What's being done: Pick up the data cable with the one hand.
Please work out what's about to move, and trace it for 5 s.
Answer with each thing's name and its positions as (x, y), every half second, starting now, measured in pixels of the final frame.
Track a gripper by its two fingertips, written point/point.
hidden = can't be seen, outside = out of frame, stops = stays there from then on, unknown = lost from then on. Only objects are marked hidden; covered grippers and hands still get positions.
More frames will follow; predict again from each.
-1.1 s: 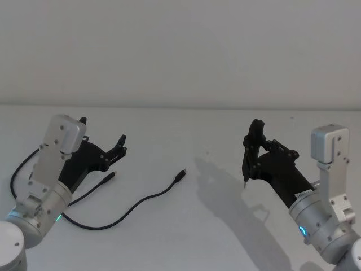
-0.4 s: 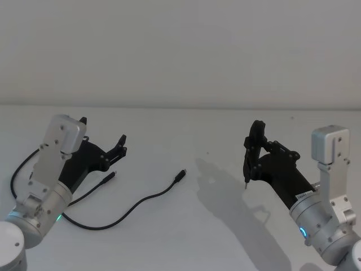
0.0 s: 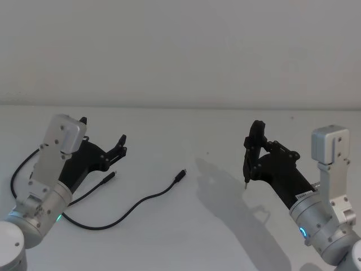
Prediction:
left gripper: (84, 118)/(124, 136) (84, 116)/(124, 134) (85, 115)/(125, 132) (98, 119)/(135, 138) (114, 145)/(146, 166) (117, 170)/(146, 194) (120, 178)/(149, 202) (124, 180)/(152, 205) (128, 183)/(155, 208) (131, 186)/(158, 211) (134, 189)/(159, 212)

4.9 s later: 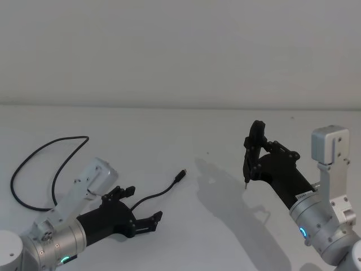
black pen-shaped probe tool: (253, 151) (253, 151) (253, 151) (252, 151) (246, 149) (229, 144) (213, 139) (199, 134) (193, 134) (186, 133) (183, 134)
left gripper: (134, 189)/(160, 213) (135, 190)/(156, 208) (140, 194)/(149, 203) (142, 197)/(144, 200) stops
right gripper: (248, 141)/(261, 137) (248, 141)/(261, 137) (248, 141)/(261, 137) (247, 141)/(260, 137) (241, 138)/(254, 134) (225, 133)/(238, 129) (209, 128)/(221, 123) (194, 124)/(207, 119) (188, 123)/(200, 118) (181, 123)/(193, 118) (177, 124)/(189, 119)

